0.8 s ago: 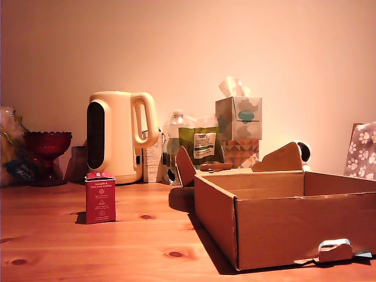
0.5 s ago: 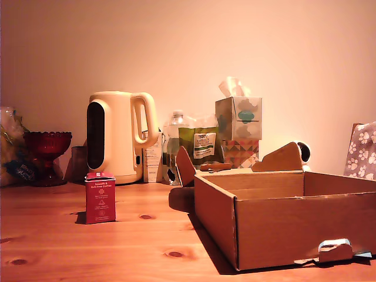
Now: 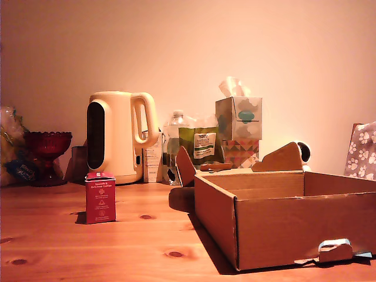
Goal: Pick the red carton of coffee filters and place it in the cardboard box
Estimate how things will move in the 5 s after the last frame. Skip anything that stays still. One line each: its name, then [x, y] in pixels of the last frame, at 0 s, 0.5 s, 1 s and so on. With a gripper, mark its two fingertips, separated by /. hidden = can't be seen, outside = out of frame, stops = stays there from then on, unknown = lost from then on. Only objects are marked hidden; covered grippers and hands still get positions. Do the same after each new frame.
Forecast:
red coffee filter carton: [100, 198] [100, 198] [100, 198] [100, 198] [100, 198] [99, 197] [98, 198] [96, 198] [86, 134] [121, 92] [187, 92]
black robot gripper: outside outside [101, 105]/[91, 110] [116, 133]/[83, 137] [127, 169]/[83, 175] [124, 175]/[81, 180] [115, 186]/[78, 189] [107, 199]/[77, 198] [96, 141]/[68, 140] [131, 100]/[102, 99] [197, 100]/[168, 100]

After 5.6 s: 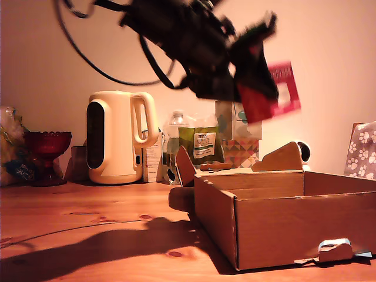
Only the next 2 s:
red coffee filter carton: [267, 92] [269, 134] [270, 176] [271, 201] [271, 201]
black robot gripper: [277, 100]/[247, 102] [277, 112]/[245, 116] [277, 124]/[244, 130] [243, 119]/[216, 124] [158, 90]/[150, 90]

